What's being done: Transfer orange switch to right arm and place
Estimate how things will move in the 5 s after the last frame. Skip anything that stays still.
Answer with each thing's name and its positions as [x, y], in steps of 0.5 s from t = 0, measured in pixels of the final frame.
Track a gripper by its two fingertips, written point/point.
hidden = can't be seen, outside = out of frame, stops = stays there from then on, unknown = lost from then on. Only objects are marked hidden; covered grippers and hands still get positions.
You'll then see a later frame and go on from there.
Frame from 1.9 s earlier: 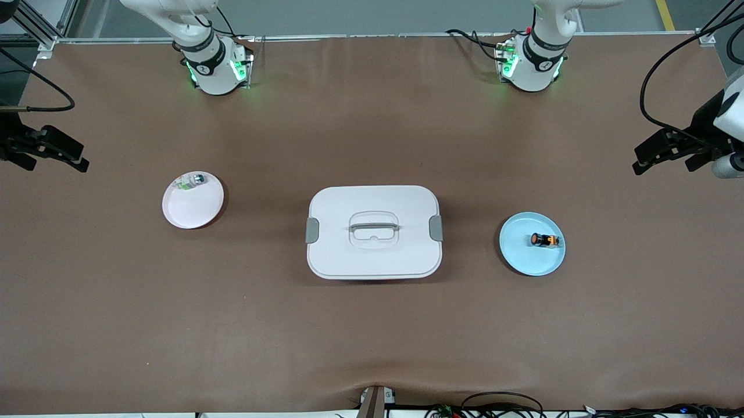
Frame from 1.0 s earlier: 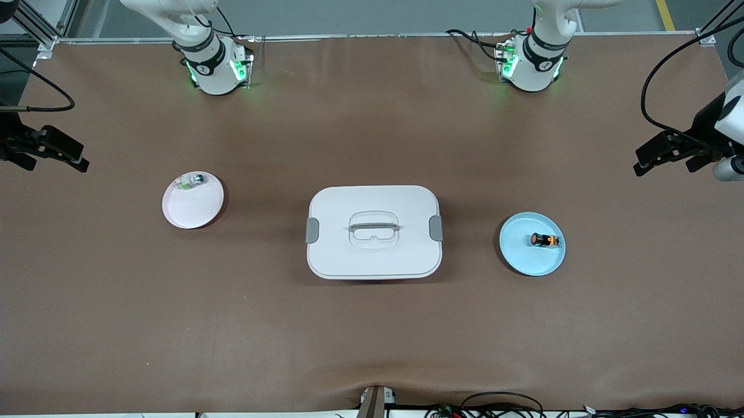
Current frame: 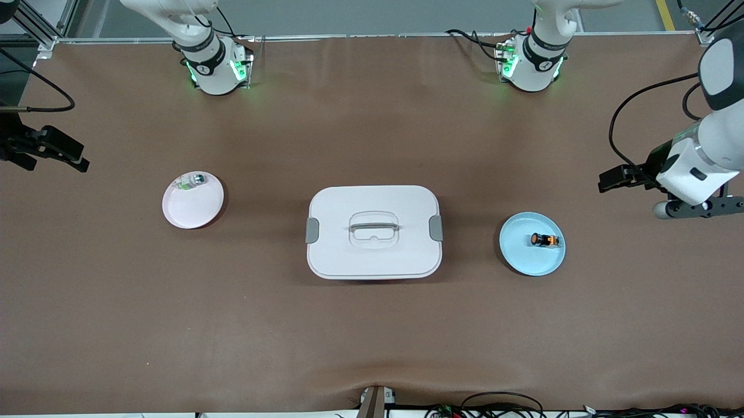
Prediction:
robot's left gripper: [602, 188]/[644, 185] [580, 203]/[618, 201] [561, 212]/[597, 213] [550, 227]/[583, 231] [543, 234]/[575, 238] [538, 235]/[570, 239] [534, 235]/[565, 238] [530, 238]/[560, 242] [528, 241]/[558, 244] [529, 242]/[553, 245] [527, 243]/[550, 245]

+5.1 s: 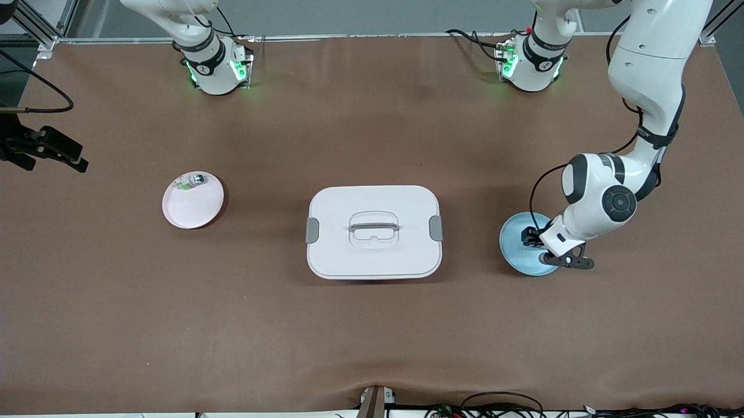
orange and black switch: [541, 240] [545, 235] [552, 209] [529, 172] [468, 151] [418, 153] [368, 165] [354, 178] [341, 175] stops
robot's left gripper: [526, 243]/[549, 246] [532, 237]/[556, 240] [541, 213]/[566, 213] [519, 177]/[546, 172] [457, 160]/[479, 142] [411, 173]/[422, 146] [367, 189]/[367, 159] [356, 201]/[352, 171] [341, 197]/[339, 168] stops
robot's right gripper: [35, 166]/[84, 168] [35, 166]/[84, 168] [35, 166]/[84, 168] [32, 166]/[81, 168] [26, 165]/[75, 168] [52, 159]/[95, 162] [159, 170]/[186, 176] [229, 172]/[256, 167] [287, 193]/[314, 186] [305, 200]/[331, 192] [316, 192]/[343, 184]

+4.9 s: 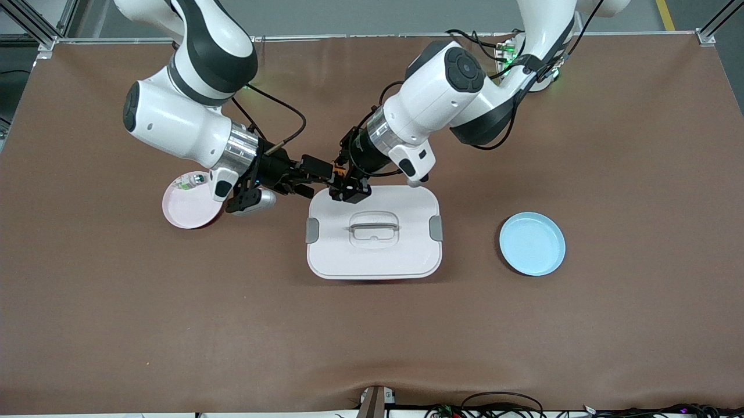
orange and black switch: [337, 174] [336, 174] [335, 174] [335, 174] [335, 174] [335, 174] [323, 189] [278, 196] [232, 202] [177, 210] [167, 189]
robot's left gripper: [336, 197]/[334, 169] [334, 196]/[333, 168] [334, 197]/[333, 168] [334, 197]/[333, 168] [333, 197]/[332, 169] [333, 197]/[332, 169] [335, 202]/[333, 165] [350, 213]/[352, 176] [384, 210]/[391, 177] [420, 203]/[435, 177] [471, 185]/[500, 173]
robot's right gripper: [314, 194]/[341, 186] [323, 189]/[351, 179] [323, 188]/[350, 178] [317, 186]/[342, 177] [329, 182]/[342, 178] [329, 182]/[342, 178] [321, 185]/[335, 182] [271, 193]/[286, 186] [224, 206]/[239, 194] [168, 221]/[179, 205] [157, 194]/[165, 179]

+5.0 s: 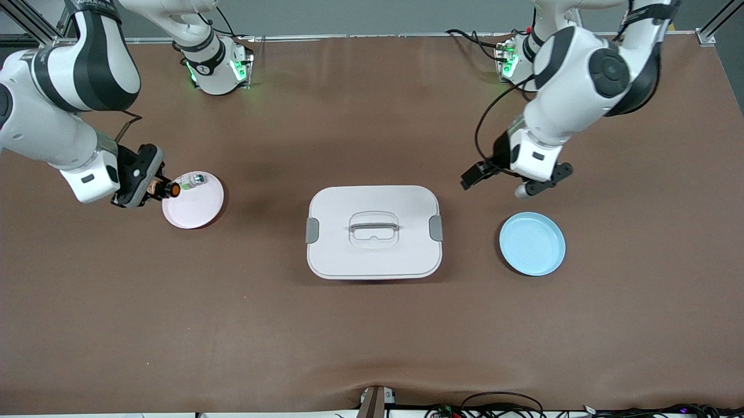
orange and black switch: [166, 189] [172, 189] [178, 191] [188, 198] [193, 202] stops
robot's left gripper: [465, 186]/[494, 172] [515, 193]/[547, 184] [581, 191]/[617, 185] [629, 188]/[667, 181] [631, 187]/[670, 181] [636, 186]/[676, 180] [642, 184]/[686, 179] [644, 172]/[690, 168] [643, 160]/[689, 157] [640, 149]/[687, 146] [643, 148]/[693, 147]
robot's right gripper: [158, 197]/[166, 182] [167, 191]/[175, 177] [169, 198]/[177, 185] [180, 205]/[188, 193] [187, 208]/[194, 196] [190, 209]/[197, 198] [183, 213]/[195, 194] [160, 203]/[180, 179] [136, 179]/[165, 162] [113, 172]/[151, 164] [77, 150]/[120, 151]

